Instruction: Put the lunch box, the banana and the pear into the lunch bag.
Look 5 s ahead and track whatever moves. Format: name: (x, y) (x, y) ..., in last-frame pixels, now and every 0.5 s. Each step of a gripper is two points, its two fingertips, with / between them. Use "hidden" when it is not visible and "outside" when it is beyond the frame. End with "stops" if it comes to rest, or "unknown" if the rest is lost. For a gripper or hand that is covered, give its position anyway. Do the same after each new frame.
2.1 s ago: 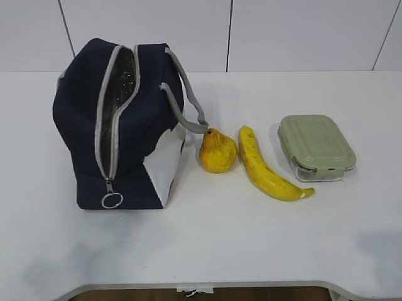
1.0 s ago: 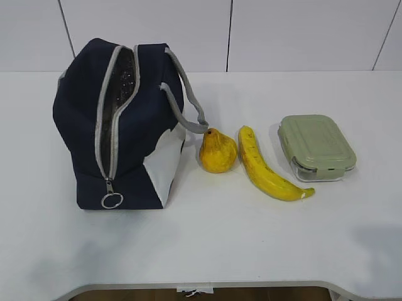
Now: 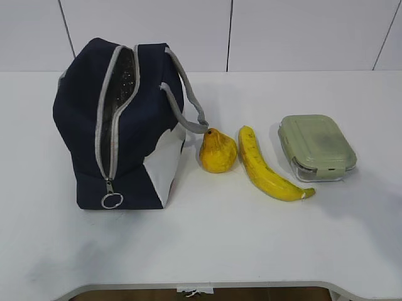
lunch box with green lid: (317, 148) (317, 148) (317, 148) (317, 148) (317, 148) (317, 148) (317, 148) (306, 149) (303, 148) (308, 138) (302, 115)
robot's right gripper: outside (362, 147)/(387, 151) (384, 113)/(397, 126) (374, 111)/(385, 123) (359, 118)/(373, 138) (326, 126)/(339, 143) (327, 135)/(341, 152) (316, 138)/(329, 152) (317, 137)/(326, 148) (318, 131)/(327, 144) (324, 100)/(335, 114)

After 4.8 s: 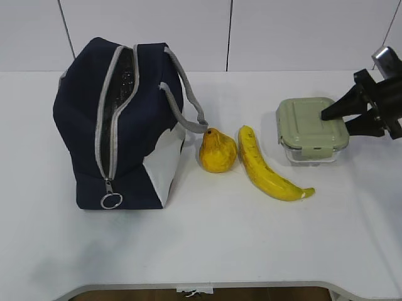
navy lunch bag: (122, 125) (122, 125) (122, 125) (122, 125) (122, 125) (125, 127) (128, 127) (128, 128) (128, 132) (128, 135) (128, 135)
lunch box with green lid: (312, 130) (285, 93) (251, 45) (196, 20) (159, 22) (154, 60) (148, 88) (136, 100) (129, 122) (128, 131) (127, 135)
robot's left gripper: outside outside outside (16, 95)/(37, 86) (56, 96)/(75, 86) (78, 103)/(78, 102) (78, 107)/(79, 107) (85, 99)/(85, 99) (81, 105)/(81, 105) (84, 113)/(84, 113) (83, 114)/(83, 114)
robot's right gripper: (325, 116)/(335, 129) (308, 79)/(318, 95) (267, 32)/(275, 52) outside/(222, 11) outside/(190, 13) (146, 26)/(160, 45) (177, 73)/(193, 84) (137, 83)/(155, 95) (138, 118)/(154, 127) (139, 128)/(156, 137) (135, 120)/(160, 130)

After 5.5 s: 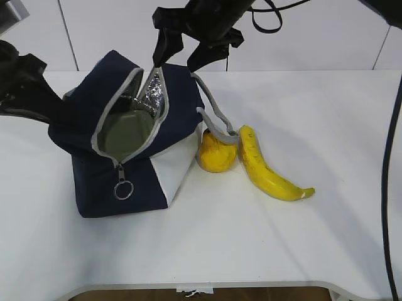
navy lunch bag: (128, 135) (127, 136) (126, 136) (126, 136) (126, 136) (126, 136) (126, 136) (127, 135) (131, 130) (134, 126) (135, 125)
lunch box with green lid: (126, 139) (124, 138) (123, 138) (123, 138) (123, 138) (123, 138) (123, 138) (125, 138) (128, 137) (133, 136) (134, 135)
yellow banana: (268, 170) (268, 170) (268, 170) (268, 170) (273, 167) (286, 143) (274, 86) (218, 57) (181, 85) (150, 110) (139, 119)
robot's left gripper: (79, 121)/(79, 121) (75, 127)/(75, 127) (75, 128)/(75, 128) (75, 128)/(75, 128) (75, 131)/(75, 131) (75, 131)/(75, 131) (74, 133)/(74, 133) (74, 134)/(75, 134) (79, 127)/(79, 127) (91, 91)/(91, 91) (94, 89)/(94, 89)
robot's right gripper: (160, 63)/(189, 68) (219, 69)/(252, 65) (249, 129)/(280, 120) (248, 166)/(276, 155) (250, 178)/(274, 168) (269, 167)/(281, 160) (272, 88)/(288, 82) (156, 9)/(173, 18) (118, 59)/(132, 69) (139, 106)/(152, 111) (139, 107)/(165, 112)

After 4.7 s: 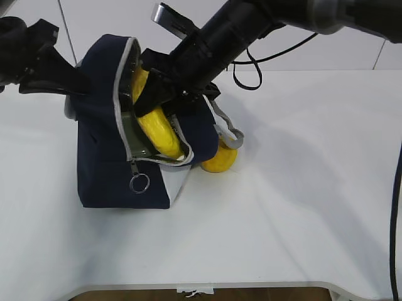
navy lunch bag: (137, 124) (133, 125) (130, 129) (129, 129) stops
yellow banana: (154, 115) (127, 122) (124, 127) (123, 127) (123, 127) stops
yellow pear: (218, 151) (218, 151) (218, 151) (218, 151) (218, 151) (218, 151) (220, 152) (225, 153) (244, 161) (253, 138) (213, 100)
robot's left gripper: (93, 88)/(93, 87) (91, 95)/(91, 95) (85, 105)/(85, 105) (85, 106)/(85, 106) (85, 109)/(85, 109) (85, 110)/(86, 110) (85, 110)/(86, 110) (84, 112)/(84, 112) stops
robot's right gripper: (140, 111)/(154, 116) (150, 89)/(180, 92) (231, 74)/(264, 66) (250, 144)/(283, 134) (208, 157)/(238, 154) (202, 127)/(230, 123) (200, 133)/(227, 128) (210, 140)/(230, 135) (232, 148)/(245, 143) (241, 133)/(254, 128) (230, 44)/(246, 42)

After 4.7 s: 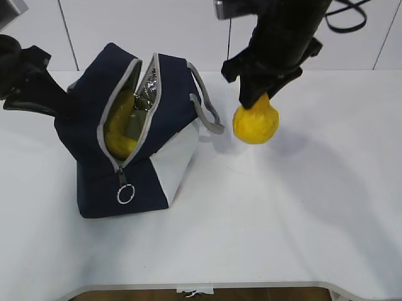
navy lunch bag: (128, 131) (128, 131) (128, 131) (128, 131) (132, 130) (152, 125) (171, 121) (191, 116) (201, 118) (208, 121) (208, 121)
yellow pear: (256, 119) (189, 89) (140, 73) (142, 97) hidden hidden hidden (209, 94) (227, 103) (243, 115) (243, 115)
robot's left gripper: (84, 113)/(84, 113) (84, 115)/(84, 115) (84, 116)/(84, 116) (84, 116)/(84, 116) (84, 116)/(84, 116) (84, 116)/(84, 116) (111, 95)/(111, 95) (183, 92)/(183, 92) (178, 103)/(191, 90) (149, 98)/(166, 85) (76, 132)/(93, 125)
robot's right gripper: (246, 106)/(259, 101) (187, 10)/(204, 14) (144, 55)/(158, 60) (136, 65)/(161, 75) (169, 64)/(198, 66) (176, 100)/(200, 101) (203, 89)/(203, 89) (225, 57)/(225, 57) (209, 54)/(229, 52) (213, 16)/(247, 16) (252, 30)/(288, 26)

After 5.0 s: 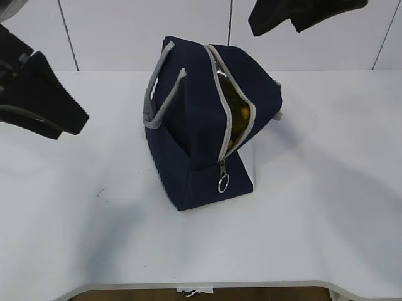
robot's left gripper: (76, 132)/(93, 125) (36, 135)/(57, 131) stops
robot's right gripper: (252, 30)/(288, 26) (270, 89)/(302, 80) (251, 116)/(276, 93) (240, 156)/(269, 135) (234, 179)/(263, 165) (221, 192)/(248, 178) (214, 196)/(240, 183) (199, 198)/(224, 183) (201, 197)/(224, 184) (207, 196)/(225, 186) (211, 194)/(221, 189)

